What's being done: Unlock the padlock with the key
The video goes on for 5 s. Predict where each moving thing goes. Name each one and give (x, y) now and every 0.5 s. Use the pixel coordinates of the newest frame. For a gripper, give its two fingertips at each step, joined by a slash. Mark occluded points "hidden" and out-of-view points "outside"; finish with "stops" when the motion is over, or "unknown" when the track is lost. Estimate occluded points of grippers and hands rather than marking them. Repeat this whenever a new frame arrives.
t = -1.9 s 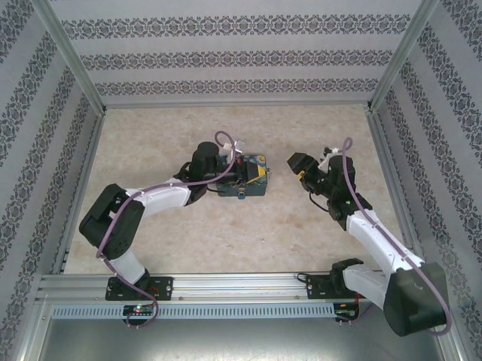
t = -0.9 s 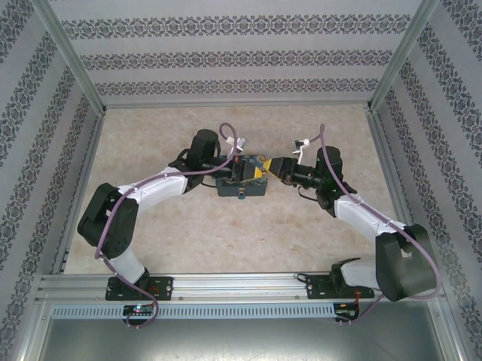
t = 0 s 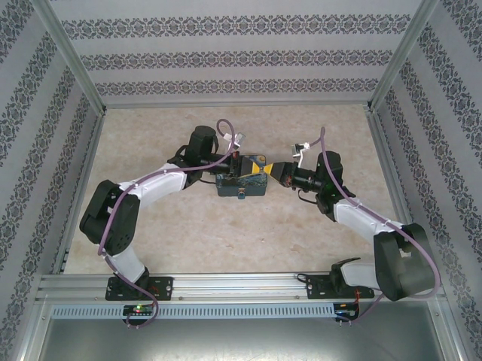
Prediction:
small silver key: (263, 171) (259, 174) (254, 173) (252, 172) (251, 171) (251, 171) (250, 161) (247, 157) (246, 151) (244, 144) (243, 143)
robot's left gripper: (259, 171)/(259, 171) (246, 169)/(252, 158) (242, 163)/(243, 148) (248, 172)/(250, 161) (252, 172)/(253, 166) (253, 169)/(253, 168) (251, 161)/(251, 161) (247, 150)/(248, 150) (247, 145)/(247, 145) (242, 132)/(242, 131) (240, 131)/(240, 131)
robot's right gripper: (264, 169)/(264, 169) (262, 172)/(262, 172) (257, 173)/(257, 173) (255, 171)/(255, 171) (254, 171)/(255, 170) (252, 172)/(253, 172) (266, 163)/(287, 161) (269, 155)/(284, 162) (261, 142)/(264, 151) (252, 138)/(253, 143) (244, 138)/(245, 142)

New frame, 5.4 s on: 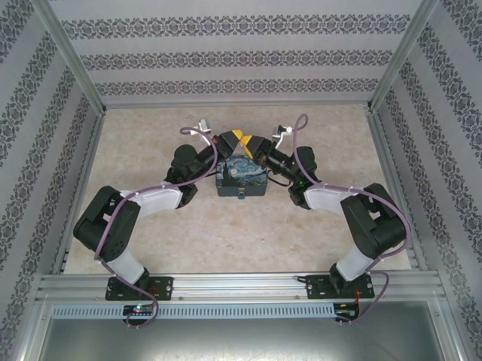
small silver key: (242, 143) (241, 144) (240, 145) (239, 147) (243, 150) (251, 158) (256, 166) (258, 169) (258, 163) stops
robot's left gripper: (240, 132)/(240, 132) (240, 133)/(240, 133) (240, 133)/(240, 133) (238, 137)/(238, 137) (227, 139)/(233, 132) (214, 169)/(229, 166) (225, 209)/(242, 211) (230, 203)/(245, 207) (237, 195)/(251, 199) (241, 192)/(254, 197) (237, 190)/(251, 195)
robot's right gripper: (242, 139)/(242, 141) (242, 139)/(242, 142) (241, 142)/(241, 144) (241, 145)/(240, 145) (244, 149)/(244, 150) (253, 157)/(253, 157) (260, 166)/(260, 166) (261, 169)/(261, 169) (261, 162)/(262, 163) stops

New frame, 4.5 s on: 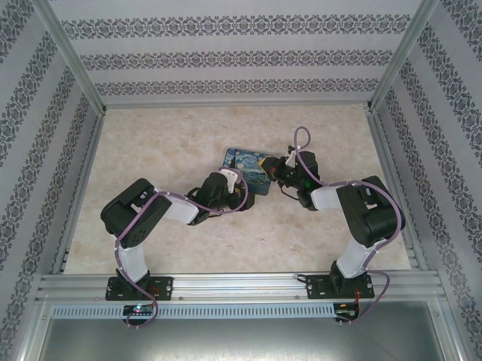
blue Starry Night tin box: (248, 171) (248, 170) (251, 169) (254, 167) (255, 165) (257, 164) (258, 162) stops
robot's left gripper: (241, 192)/(254, 197) (238, 190)/(252, 195) (244, 190)/(257, 195) (247, 187)/(258, 188) (239, 186)/(252, 189) (246, 183)/(260, 187) (254, 182)/(266, 187) (255, 180)/(265, 180) (254, 182)/(262, 180) (254, 179)/(261, 176) (254, 180)/(259, 178)

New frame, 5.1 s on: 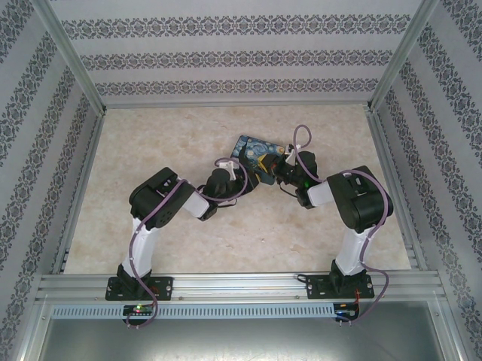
blue Starry Night tin box: (258, 159) (258, 159) (251, 162) (238, 168) (249, 174) (250, 173) (248, 171) stops
small silver key: (257, 159) (257, 159) (257, 163) (251, 183) (252, 197) (255, 194) (262, 195) (260, 195) (258, 195) (256, 194) (255, 193)
robot's left gripper: (254, 180)/(259, 178) (255, 180)/(258, 179) (252, 180)/(253, 179) (233, 188)/(233, 188) (244, 192)/(245, 192) (244, 192)/(245, 191) (246, 193)/(247, 192) (248, 189)/(249, 188) stops
robot's right gripper: (259, 159)/(260, 159) (259, 159)/(260, 159) (260, 160)/(260, 160) (255, 185)/(255, 185) (256, 200)/(256, 201) (260, 196)/(260, 196) (266, 194)/(266, 194) (261, 195)/(261, 195) (261, 196)/(261, 196) (257, 194)/(257, 194) (256, 192)/(257, 192)

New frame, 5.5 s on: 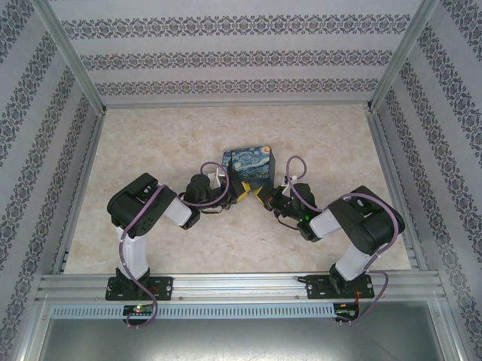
small silver key: (253, 191) (252, 192) (253, 193) (253, 193) (252, 192) (253, 191) (253, 191) (253, 189) (254, 186) (253, 183) (253, 180)
robot's left gripper: (248, 189)/(249, 189) (248, 190)/(249, 189) (248, 190)/(249, 189) (248, 190)/(249, 189) (248, 190)/(248, 189) (248, 190)/(248, 189) (248, 190)/(248, 189) (248, 189)/(249, 188) (249, 185)/(250, 184) (250, 182)/(250, 181) (252, 180)/(252, 179)
robot's right gripper: (255, 192)/(255, 192) (255, 192)/(255, 193) (256, 194)/(256, 195) (256, 194)/(256, 194) (255, 192)/(255, 193) (256, 192)/(256, 192) (256, 192)/(256, 192) (255, 191)/(255, 191) (257, 185)/(257, 186) (257, 183)/(257, 183) (256, 179)/(256, 180)

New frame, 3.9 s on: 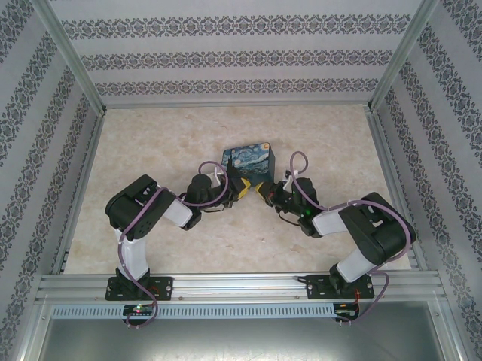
robot's left gripper: (249, 186)/(249, 185) (250, 183)/(250, 182) (251, 180)/(251, 179) (250, 178)/(250, 177) (252, 186)/(252, 186) (253, 188)/(253, 187) (254, 190)/(255, 190) stops
robot's right gripper: (257, 187)/(257, 187) (257, 183)/(257, 183) (256, 180)/(256, 180) (254, 177)/(254, 177) (256, 176)/(258, 185) (264, 188)/(271, 196) (261, 196)/(270, 194) (260, 204)/(268, 200) (258, 198)/(262, 196) (259, 198)/(260, 198) (261, 190)/(266, 189)

